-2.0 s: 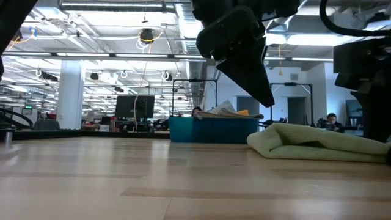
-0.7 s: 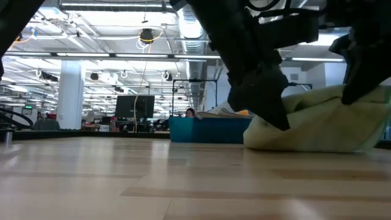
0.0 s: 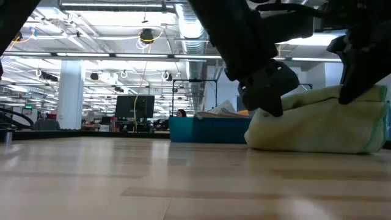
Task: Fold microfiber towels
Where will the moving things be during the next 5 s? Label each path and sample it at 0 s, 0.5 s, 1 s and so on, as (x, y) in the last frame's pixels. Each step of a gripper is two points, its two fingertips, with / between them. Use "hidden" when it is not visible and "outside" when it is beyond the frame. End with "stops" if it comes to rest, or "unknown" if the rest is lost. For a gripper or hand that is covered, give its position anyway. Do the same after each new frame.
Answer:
light green microfiber towel: (320, 122) (321, 122) (321, 122) (321, 122) (335, 123) (337, 123) (310, 115) (252, 105) (224, 105) (220, 109) (221, 106)
robot's left gripper: (274, 104)/(280, 115) (276, 103)/(283, 114) (280, 99)/(287, 109) (277, 104)/(285, 113) (270, 126)/(275, 138) (273, 137)/(273, 138) (258, 102)/(258, 102) (217, 64)/(217, 64) (195, 74)/(195, 74) (191, 85)/(191, 85) (189, 90)/(190, 90)
robot's right gripper: (342, 102)/(341, 102) (342, 102)/(341, 102) (342, 102)/(341, 102) (342, 102)/(341, 102) (341, 102)/(340, 101) (340, 101)/(339, 101) (324, 92)/(324, 91) (264, 75)/(263, 75) (239, 77)/(239, 76) (230, 90)/(231, 90) (228, 89)/(228, 87)

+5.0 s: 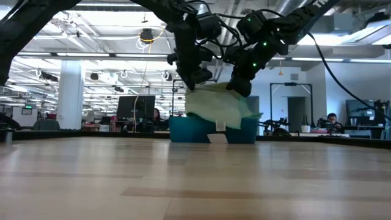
robot's left gripper: (189, 90)/(190, 90) (183, 90)/(187, 94) (177, 76)/(180, 82) (147, 42)/(147, 42) (125, 18)/(125, 18) (113, 28)/(113, 28) (93, 52)/(93, 52) (94, 62)/(94, 62) stops
robot's right gripper: (228, 89)/(228, 87) (228, 91)/(230, 86) (232, 77)/(235, 70) (263, 29)/(263, 28) (311, 4)/(311, 4) (330, 11)/(329, 12) (327, 33)/(326, 33) (327, 36)/(325, 37) (327, 41)/(325, 43) stops

